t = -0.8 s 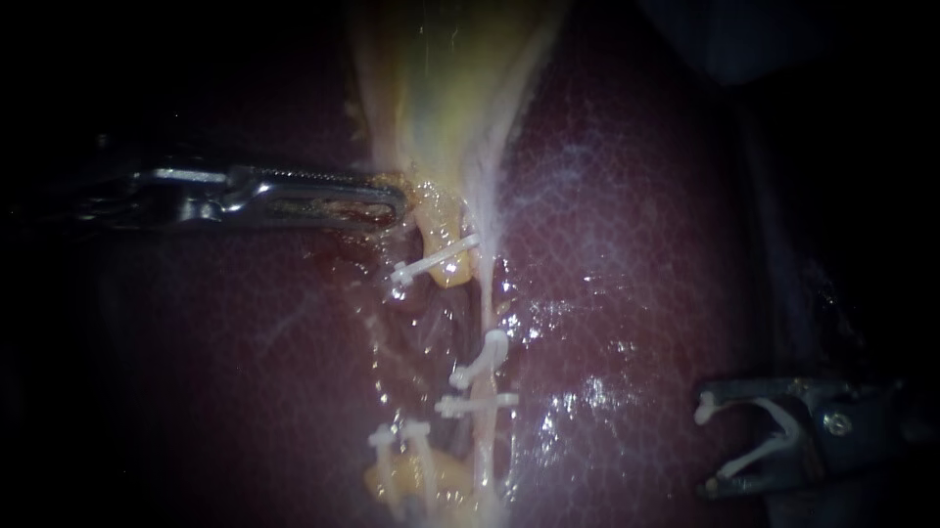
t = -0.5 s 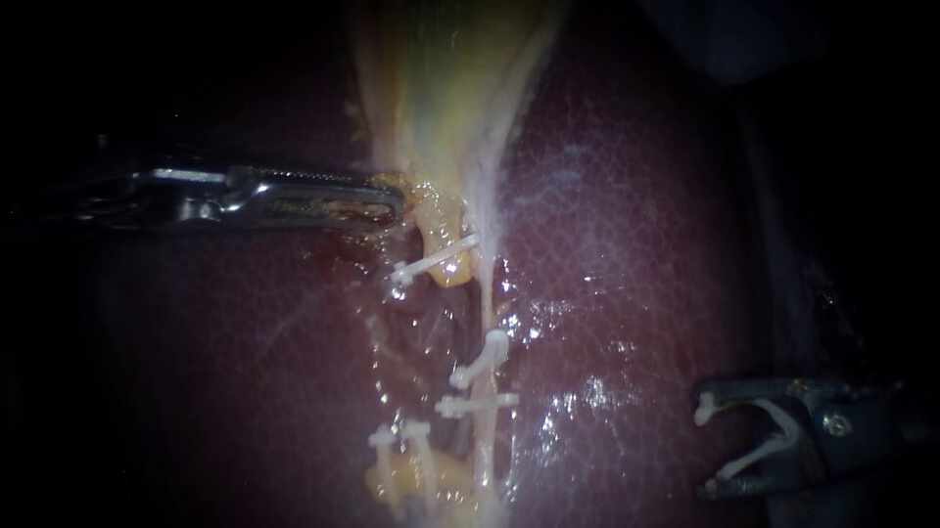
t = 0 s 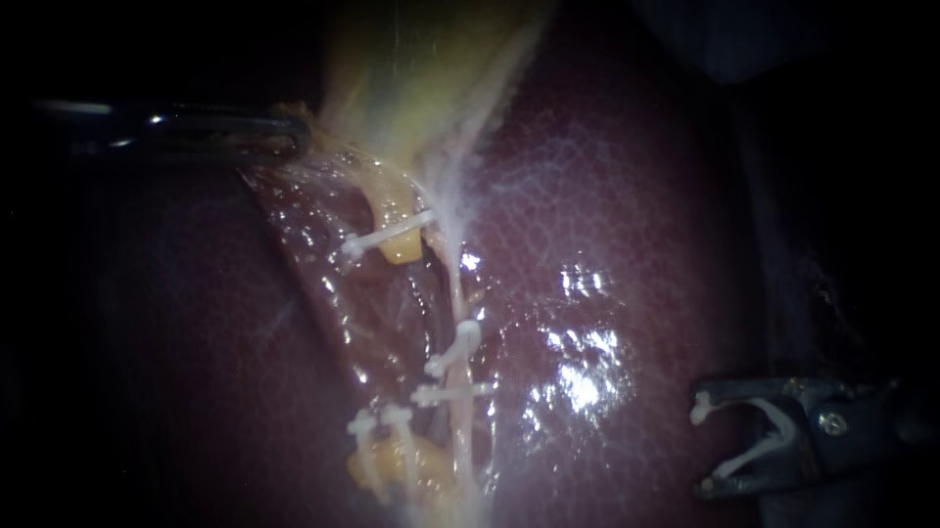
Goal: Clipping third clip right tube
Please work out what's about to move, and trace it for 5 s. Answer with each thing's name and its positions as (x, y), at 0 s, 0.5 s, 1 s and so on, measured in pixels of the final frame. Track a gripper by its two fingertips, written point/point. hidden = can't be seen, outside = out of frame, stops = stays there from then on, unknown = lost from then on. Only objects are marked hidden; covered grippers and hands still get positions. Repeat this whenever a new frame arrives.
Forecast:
white surgical clip: (749, 436) (736, 424) (664, 368) (596, 299) (545, 273) (516, 273) (485, 278) (454, 276) (446, 271) (443, 265) (441, 261)
right gripper: (693, 387)/(698, 493) (680, 383)/(686, 488) (607, 318)/(599, 424) (548, 263)/(539, 356) (507, 236)/(480, 318) (477, 241)/(453, 311) (447, 253)/(426, 312) (416, 266)/(402, 308) (405, 268)/(396, 299) (399, 267)/(394, 290) (395, 267)/(392, 285)

